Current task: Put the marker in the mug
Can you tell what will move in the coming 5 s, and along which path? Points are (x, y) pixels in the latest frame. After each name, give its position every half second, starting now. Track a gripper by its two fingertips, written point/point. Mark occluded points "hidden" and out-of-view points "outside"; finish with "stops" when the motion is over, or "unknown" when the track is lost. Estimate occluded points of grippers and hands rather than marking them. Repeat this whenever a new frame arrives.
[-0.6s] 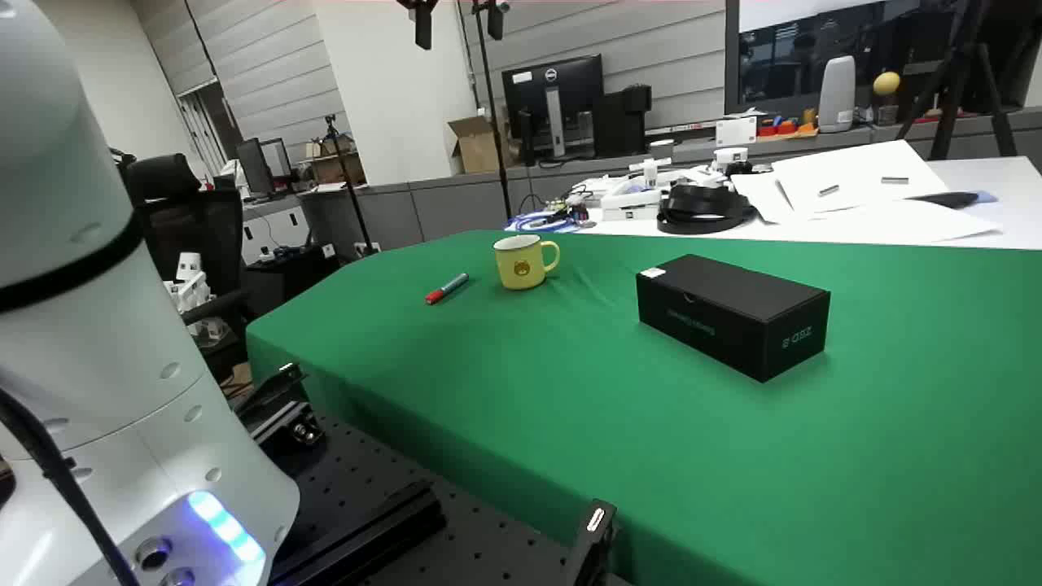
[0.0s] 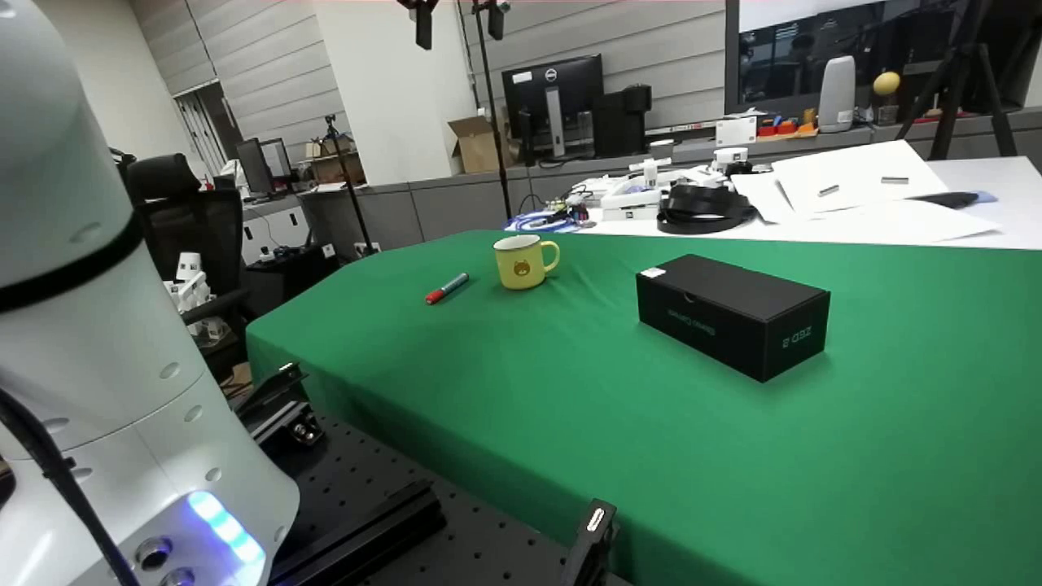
gripper: (495, 37)/(429, 47) (519, 51)/(457, 63) (495, 120)/(449, 124) (466, 177)/(432, 176) (468, 176)/(434, 174) (469, 184)/(435, 182) (469, 228)/(436, 224) (463, 257)/(430, 253) (464, 271)/(430, 265) (463, 279)/(431, 274) (457, 286)/(441, 284)

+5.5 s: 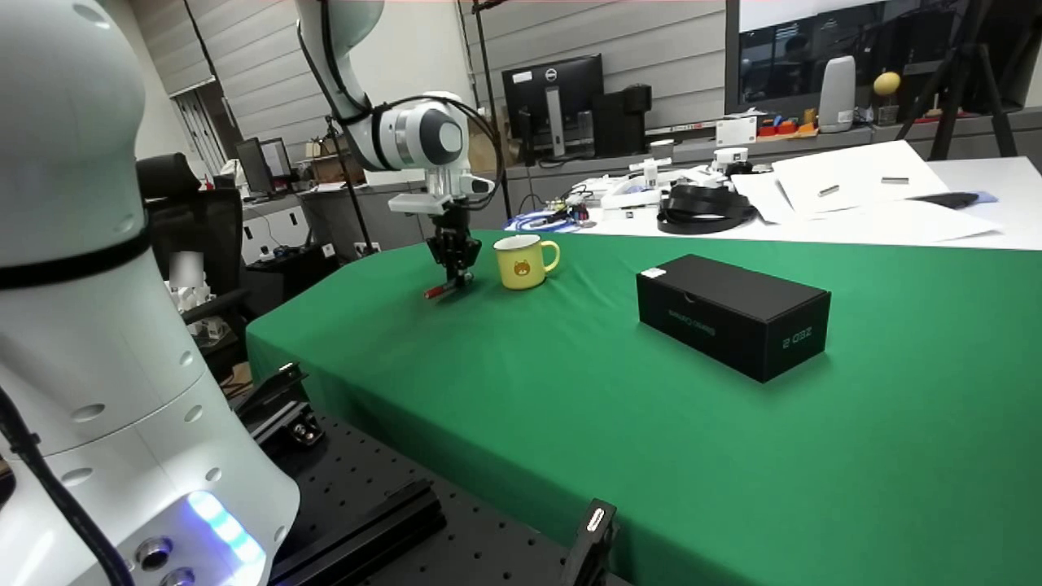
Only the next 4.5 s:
red-capped marker: (448, 286) (452, 253) (456, 219) (462, 196) (478, 190) (491, 198) (497, 214) (504, 230) (510, 247) (513, 256)
gripper: (460, 285)/(453, 284) (447, 251)/(443, 249) (462, 220)/(460, 217) (470, 203)/(471, 200) (483, 199)/(486, 196) (495, 208)/(500, 206) (496, 225)/(502, 223) (493, 232)/(504, 229) (481, 197)/(505, 188) (456, 175)/(479, 163)

